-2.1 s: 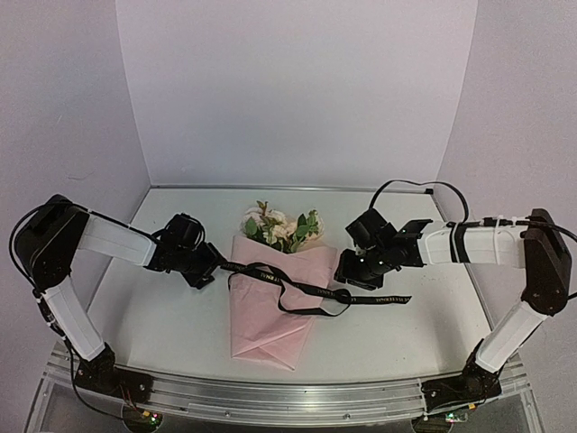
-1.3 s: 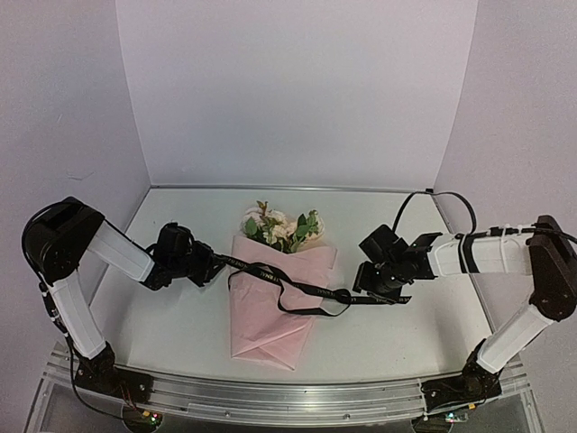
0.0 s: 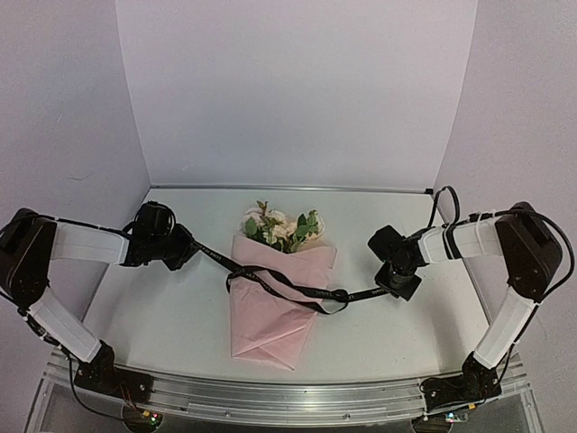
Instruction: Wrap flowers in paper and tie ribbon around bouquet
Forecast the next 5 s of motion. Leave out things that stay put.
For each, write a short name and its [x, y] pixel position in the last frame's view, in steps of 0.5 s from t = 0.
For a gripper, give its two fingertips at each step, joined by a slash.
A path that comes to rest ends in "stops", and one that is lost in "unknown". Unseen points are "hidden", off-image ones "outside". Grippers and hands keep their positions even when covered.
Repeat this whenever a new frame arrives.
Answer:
black printed ribbon: [290, 284] [279, 283] [276, 283] [275, 283] [275, 283] [275, 283] [273, 284] [271, 285] [273, 285] [279, 285] [282, 286]
left gripper: [197, 244]/[197, 247] [154, 249]/[152, 253] [146, 253]/[143, 256] [143, 253]/[141, 256] [143, 251]/[141, 254] [143, 249]/[140, 252] [137, 256]/[134, 259] [130, 262]/[128, 265] [125, 268]/[123, 271] [120, 274]/[118, 277] [138, 257]/[122, 281]
right gripper: [383, 288]/[388, 291] [396, 277]/[409, 285] [361, 278]/[381, 295] [338, 283]/[349, 305] [335, 287]/[341, 306] [326, 292]/[327, 301] [344, 292]/[345, 299] [363, 292]/[363, 297] [381, 290]/[383, 294] [400, 288]/[403, 291] [396, 283]/[400, 287]

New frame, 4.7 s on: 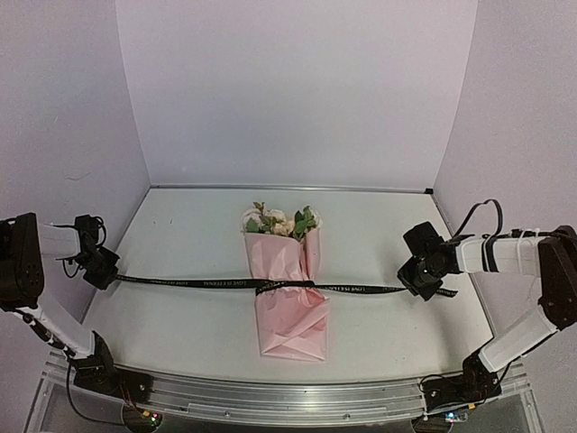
pink wrapped flower bouquet: [287, 283] [288, 283] [288, 283] [288, 283] [288, 283] [287, 283] [280, 281] [267, 279] [263, 282] stops
left gripper: [118, 275]/[116, 279] [151, 251]/[130, 284] [218, 268]/[210, 301] [240, 274]/[239, 300] [249, 281]/[245, 290] [245, 280]/[244, 283] [227, 276]/[225, 279] [187, 286]/[185, 289] [175, 289]/[173, 292] [173, 290]/[171, 293] [187, 269]/[185, 273]
right gripper: [405, 287]/[408, 290] [391, 281]/[397, 286] [375, 281]/[398, 301] [351, 292]/[371, 317] [340, 291]/[354, 314] [336, 299]/[339, 303] [346, 283]/[349, 287] [367, 288]/[370, 292] [377, 293]/[379, 296] [379, 292]/[381, 296] [345, 275]/[348, 282]

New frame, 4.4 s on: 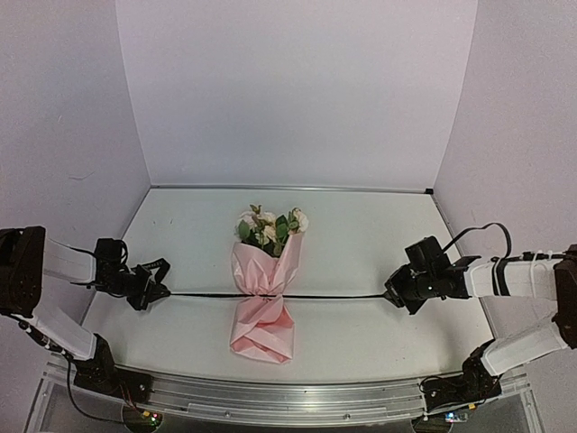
black printed ribbon: [279, 295] [285, 293] [291, 292] [297, 290] [296, 287] [296, 286] [299, 289] [303, 293] stops
left gripper: [171, 292]/[170, 296] [185, 272]/[184, 275] [199, 251]/[198, 255] [213, 231]/[212, 234] [205, 221]/[204, 224] [194, 231]/[193, 235] [204, 247]/[201, 252] [234, 253]/[230, 259] [258, 265]/[255, 269] [270, 269]/[267, 273] [270, 264]/[269, 267]
right gripper: [383, 294]/[385, 298] [349, 277]/[352, 284] [315, 260]/[320, 269] [281, 242]/[287, 255] [232, 252]/[243, 266] [221, 267]/[230, 277] [245, 273]/[248, 281] [266, 269]/[269, 281] [282, 275]/[286, 287] [342, 285]/[359, 295] [387, 273]/[416, 285]

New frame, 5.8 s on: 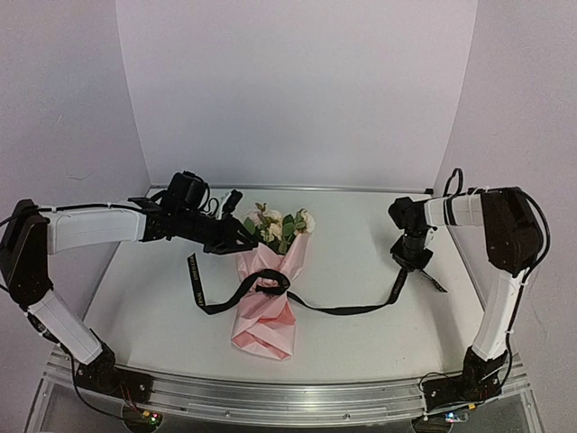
black printed ribbon: [303, 293] [281, 282] [264, 276] [264, 277] [263, 276] [262, 276] [259, 278] [255, 278] [253, 277] [251, 276] [247, 276]
left gripper: [258, 243]/[256, 246] [245, 228]/[239, 235] [243, 217]/[234, 231] [249, 213]/[242, 232] [256, 216]/[252, 239] [259, 220]/[257, 235] [251, 225]/[250, 230] [240, 219]/[239, 223] [232, 212]/[230, 216] [227, 209]/[226, 213] [215, 207]/[214, 211]
right gripper: [405, 267]/[410, 270] [331, 237]/[336, 239] [267, 231]/[270, 235] [260, 237]/[263, 242] [250, 229]/[253, 234] [244, 232]/[248, 237] [261, 249]/[273, 261] [283, 267]/[293, 280] [294, 274]/[301, 285] [293, 271]/[298, 281] [288, 266]/[294, 276]

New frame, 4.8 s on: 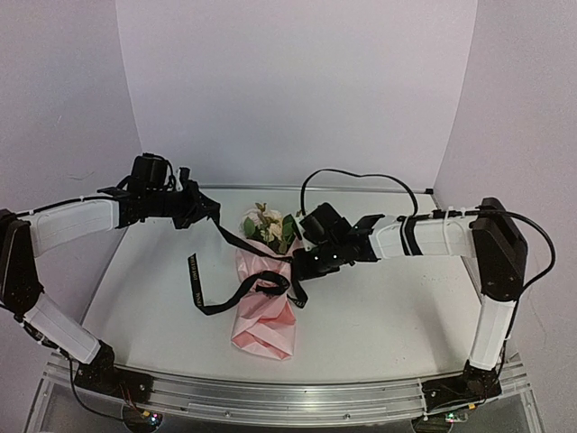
black printed ribbon: [249, 275] [244, 278] [244, 278] [243, 279] [247, 278] [256, 280] [267, 285] [275, 289] [278, 294] stops
left gripper: [220, 206]/[219, 210] [206, 209]/[205, 214] [205, 209]/[203, 214] [197, 211]/[197, 215] [215, 223]/[214, 228] [259, 251]/[258, 256] [323, 291]/[320, 295] [367, 325]/[364, 328] [370, 341]/[364, 344] [311, 250]/[309, 253] [281, 257]/[280, 264]
right gripper: [291, 268]/[296, 278] [283, 263]/[291, 272] [266, 285]/[271, 290] [276, 278]/[281, 282] [278, 259]/[282, 262] [277, 247]/[280, 250] [275, 243]/[279, 246] [273, 241]/[277, 244] [267, 250]/[270, 253] [268, 251]/[271, 254] [267, 246]/[270, 250]

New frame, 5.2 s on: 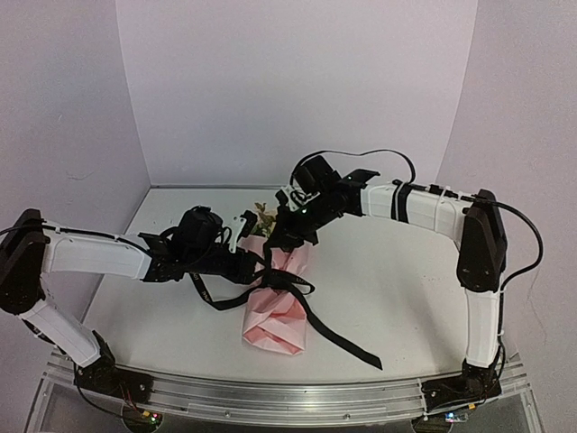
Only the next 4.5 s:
pink wrapped flower bouquet: [275, 279] [274, 279] [273, 281] [273, 281] [272, 281] [271, 282] [268, 282] [266, 283] [263, 282] [259, 281]
left gripper: [268, 263]/[267, 272] [270, 257]/[270, 265] [268, 254]/[268, 259] [265, 253]/[265, 258] [260, 254]/[260, 259] [253, 259]/[253, 264] [252, 266]/[252, 274] [250, 273]/[251, 283] [259, 283]/[259, 292] [272, 295]/[270, 301]
right gripper: [266, 244]/[270, 247] [266, 248]/[273, 253] [269, 256]/[281, 262] [264, 272]/[277, 280] [263, 279]/[275, 289] [264, 277]/[274, 289] [265, 278]/[272, 290] [265, 279]/[270, 290] [265, 278]/[270, 288] [264, 276]/[270, 285]

